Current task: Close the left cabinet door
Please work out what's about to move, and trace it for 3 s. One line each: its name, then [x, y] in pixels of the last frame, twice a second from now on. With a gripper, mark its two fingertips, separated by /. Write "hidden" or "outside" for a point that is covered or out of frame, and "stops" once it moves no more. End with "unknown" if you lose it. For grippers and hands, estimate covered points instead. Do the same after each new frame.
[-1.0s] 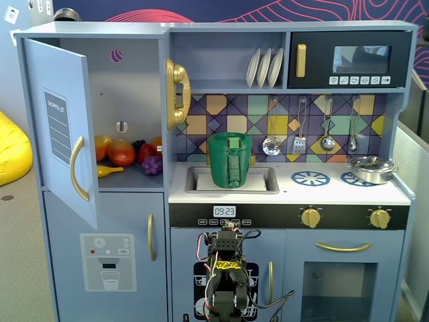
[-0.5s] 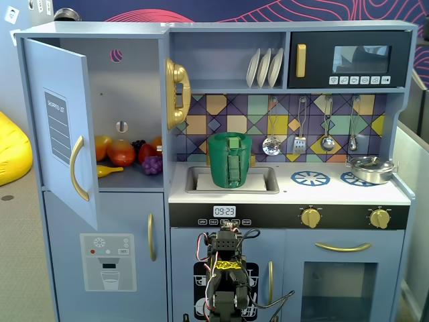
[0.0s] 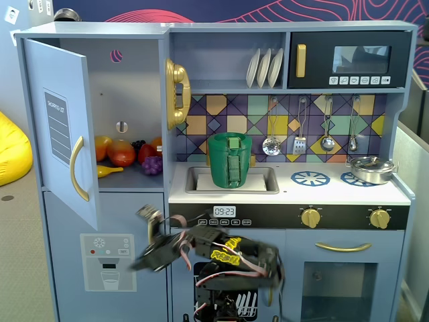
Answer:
blue cabinet door with shopping list: [62, 127] [62, 127] [65, 127] [88, 119] [95, 116] stops
black robot gripper: [133, 264]/[129, 268] [55, 262]/[53, 272] [39, 220]/[35, 229] [96, 184]/[88, 191] [142, 196]/[135, 200] [182, 219]/[175, 221] [222, 242]/[215, 243]

